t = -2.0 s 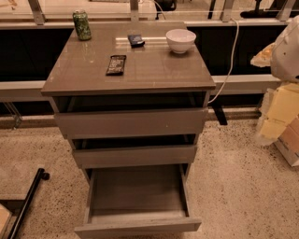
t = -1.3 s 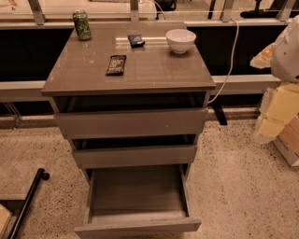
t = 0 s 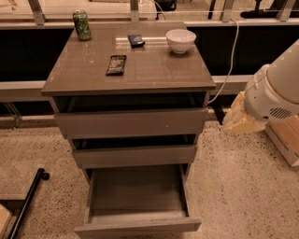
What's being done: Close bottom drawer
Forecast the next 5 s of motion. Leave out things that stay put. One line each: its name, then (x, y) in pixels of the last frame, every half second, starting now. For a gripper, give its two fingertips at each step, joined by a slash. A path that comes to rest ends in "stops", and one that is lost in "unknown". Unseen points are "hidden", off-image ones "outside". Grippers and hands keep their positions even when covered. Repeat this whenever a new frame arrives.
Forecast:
robot gripper: (225, 129)/(224, 121) (218, 139)/(218, 132) (210, 148)/(211, 140) (203, 154)/(204, 147) (189, 161)/(189, 155) (178, 166)/(178, 162) (178, 169)/(178, 165) (177, 183)/(177, 179) (178, 193)/(177, 188) (178, 200)/(178, 196) (179, 207)/(178, 203)

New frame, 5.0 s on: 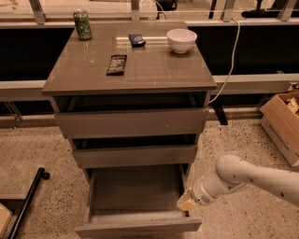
gray wooden drawer: (137, 200) (137, 200) (137, 200) (137, 200) (137, 200) (137, 200) (137, 196) (137, 194) (137, 189) (137, 182) (137, 176)
robot gripper: (179, 207)/(178, 203) (175, 212)/(174, 209) (174, 215)/(173, 211) (175, 218)/(174, 215) (178, 225)/(177, 221) (179, 231)/(178, 227) (179, 233)/(178, 229) (178, 231)/(177, 227) (176, 226)/(175, 223) (173, 215)/(171, 211) (171, 211)/(170, 207)

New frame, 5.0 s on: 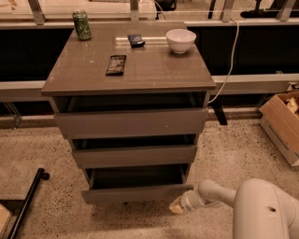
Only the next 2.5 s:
gray wooden drawer: (137, 176) (137, 175) (137, 172) (136, 168) stops
robot gripper: (171, 211)/(170, 207) (166, 205)/(164, 201) (163, 199)/(162, 196) (162, 196)/(161, 192) stops

